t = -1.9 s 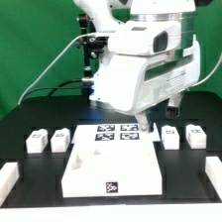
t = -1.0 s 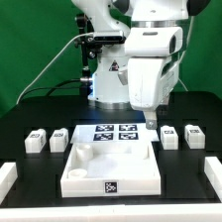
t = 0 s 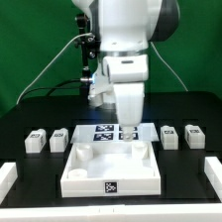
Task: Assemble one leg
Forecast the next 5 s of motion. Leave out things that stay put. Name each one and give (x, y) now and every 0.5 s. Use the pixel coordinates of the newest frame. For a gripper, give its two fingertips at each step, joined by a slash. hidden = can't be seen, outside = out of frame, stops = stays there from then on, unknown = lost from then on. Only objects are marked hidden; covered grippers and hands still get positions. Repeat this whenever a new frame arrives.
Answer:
white square tabletop: (111, 169) (111, 169) (111, 169) (110, 170) (139, 177) (164, 182) (169, 182) stops
gripper: (127, 140)/(123, 128) (116, 160)/(116, 146) (116, 155)/(116, 150) (116, 153)/(116, 152) (123, 154)/(123, 153) (165, 166)/(164, 165) (164, 167)/(164, 165) (166, 174)/(162, 160) (166, 175)/(161, 159) (165, 169)/(162, 152) (182, 141)/(195, 129)

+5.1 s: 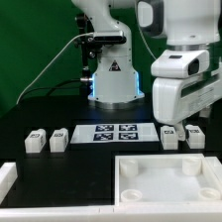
white table leg with tags: (195, 137) (195, 137) (195, 137) (195, 137) (195, 137) (195, 137) (195, 137) (197, 136) (197, 134) (196, 117) (189, 107)
gripper: (187, 137)/(204, 126) (187, 136)/(218, 128) (191, 132)/outside (192, 127)/outside (191, 132)/outside (188, 137)/(217, 133) (185, 139)/(212, 135) (192, 138)/(205, 136) (192, 138)/(205, 136) (189, 122)/(203, 119) (180, 105)/(196, 100)

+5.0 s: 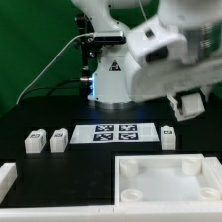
white table leg with tags: (189, 107) (183, 113) (200, 121) (209, 130) (214, 151) (212, 163) (212, 171) (211, 170) (211, 170) (210, 170) (208, 171)
gripper: (180, 105)/(196, 100) (173, 108)/(191, 105) (193, 109)/(213, 106) (198, 119)/(218, 116) (203, 142)/outside (201, 152)/(220, 148) (200, 161)/(219, 157) (199, 161)/(219, 158) (187, 163)/outside (187, 164)/outside (187, 146)/outside

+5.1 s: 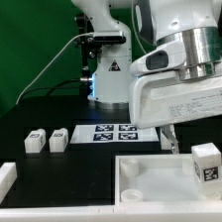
gripper: (187, 146)/outside (187, 146)/outside (186, 142)/outside (186, 133)/outside (181, 148)/outside (191, 157)/outside (202, 155)/outside (203, 155)/outside (198, 155)/(220, 155) (198, 155)/(220, 155) (199, 153)/(218, 156)

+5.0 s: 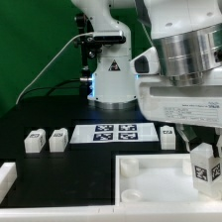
white table leg with tags: (207, 171) (210, 170) stops
gripper: (199, 153)/(218, 156) (211, 149)/(218, 154) (202, 151)/outside (193, 155)/outside (193, 160)/outside (203, 157)/outside (205, 156)/(214, 162) (197, 157)/(216, 163) (184, 159)/outside (195, 161)/outside (203, 158)/outside

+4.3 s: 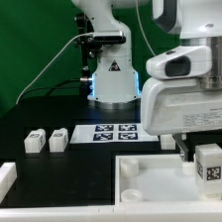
white table leg with tags: (210, 172) (210, 171) (210, 171) (211, 171) (212, 172) (212, 172) (215, 172) (214, 172) (213, 172) (212, 173) (211, 173)
gripper: (192, 161)/outside (206, 159)/outside (202, 158)/(220, 162) (210, 156)/(217, 162) (193, 153)/outside (186, 157)/outside (204, 162)/outside (206, 161)/outside (207, 162)/(220, 168) (217, 161)/outside (194, 161)/outside

